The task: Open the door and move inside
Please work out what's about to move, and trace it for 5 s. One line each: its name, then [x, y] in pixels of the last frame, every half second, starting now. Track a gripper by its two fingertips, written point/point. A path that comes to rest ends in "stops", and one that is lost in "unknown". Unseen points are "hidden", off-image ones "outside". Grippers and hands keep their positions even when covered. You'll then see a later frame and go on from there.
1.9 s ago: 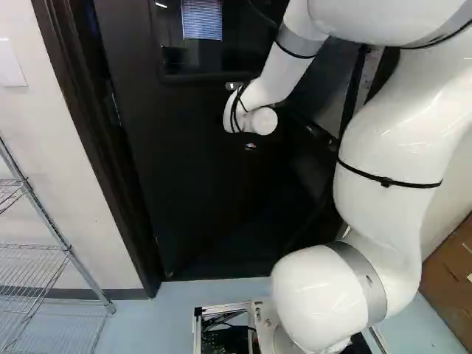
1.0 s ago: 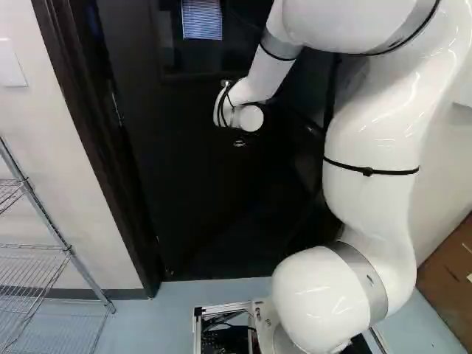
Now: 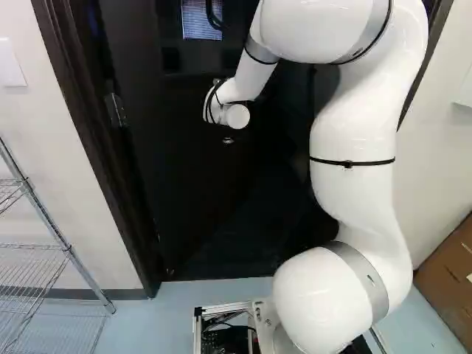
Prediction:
dark door with window and lever handle: [181, 108] [179, 108] [176, 108] [173, 107] [170, 107] [167, 107] [163, 106] [158, 106] [154, 106] [150, 107] [147, 107]
robot's right gripper: [210, 110]/[235, 114] [205, 109]/[230, 113] [200, 108]/[225, 112] [195, 108]/[220, 112] [189, 109]/[214, 111] [182, 110]/[208, 110] [177, 110]/[203, 109] [172, 110]/[197, 109] [165, 110]/[191, 109] [159, 110]/[185, 109] [157, 110]/[184, 109]

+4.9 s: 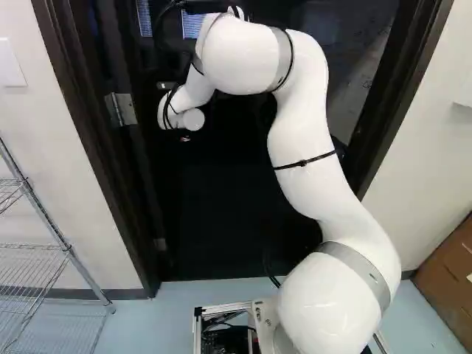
robot's right gripper: [157, 110]/[183, 109] [161, 110]/[187, 109] [171, 111]/[197, 110] [180, 112]/[207, 111] [191, 113]/[217, 113] [199, 115]/[226, 114] [206, 117]/[233, 114] [213, 121]/[239, 115] [218, 123]/[244, 116] [220, 126]/[248, 120] [226, 134]/[255, 129]

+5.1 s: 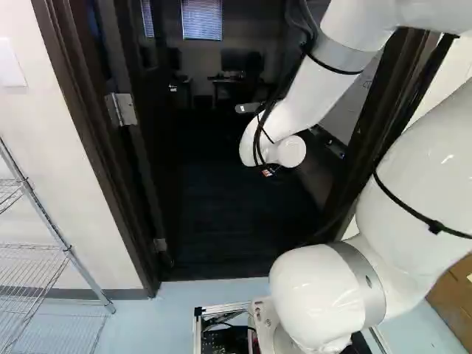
dark door with window and lever handle: [146, 107] [146, 107] [146, 107] [146, 107] [145, 108] [144, 111] [139, 117] [133, 125] [119, 136] [102, 151] [87, 170]
robot's right gripper: [228, 136]/[257, 131] [236, 148]/[267, 145] [242, 157]/[273, 155] [244, 160]/[276, 159] stops

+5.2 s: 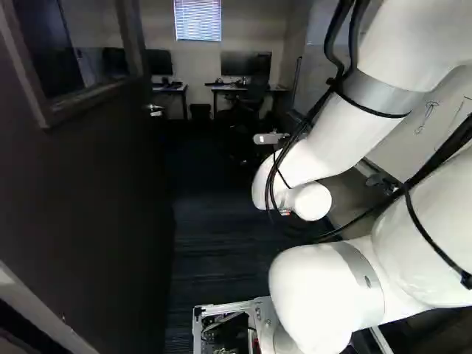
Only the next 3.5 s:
dark door with window and lever handle: [83, 177] [78, 183] [73, 189] [69, 194] [62, 203] [53, 218] [38, 254] [26, 302]

